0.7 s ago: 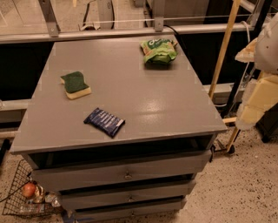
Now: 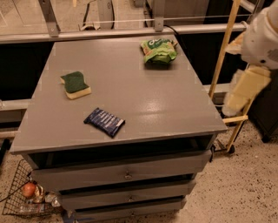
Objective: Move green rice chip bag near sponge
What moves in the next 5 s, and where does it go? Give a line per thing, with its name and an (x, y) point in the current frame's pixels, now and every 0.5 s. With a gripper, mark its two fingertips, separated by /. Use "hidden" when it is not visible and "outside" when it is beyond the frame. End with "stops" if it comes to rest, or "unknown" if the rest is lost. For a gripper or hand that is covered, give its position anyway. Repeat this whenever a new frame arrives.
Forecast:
green rice chip bag: (159, 51) (159, 51) (159, 51) (159, 51) (159, 51) (159, 51) (159, 51) (158, 51) (156, 49) (149, 46) (132, 43)
robot gripper with yellow fingers: (228, 113)/(225, 51) (190, 86)/(192, 31) (173, 81)/(176, 29) (167, 84)/(169, 35) (164, 82)/(166, 37) (160, 80)/(163, 39) (159, 79)/(162, 39) (160, 66)/(161, 45) (157, 55)/(159, 45) (151, 46)/(152, 40) (136, 41)/(136, 36)

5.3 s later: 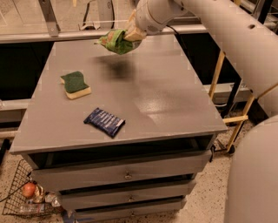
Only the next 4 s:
green rice chip bag: (119, 41) (109, 42) (99, 44) (83, 48) (80, 58) (80, 65) (79, 65) (81, 66) (87, 68)
robot gripper with yellow fingers: (125, 38)/(125, 33) (115, 39)/(114, 33) (106, 39)/(104, 34) (92, 44)/(90, 38) (89, 54)/(88, 48) (90, 62)/(88, 56) (89, 63)/(87, 56) (87, 70)/(84, 54) (94, 83)/(83, 37)

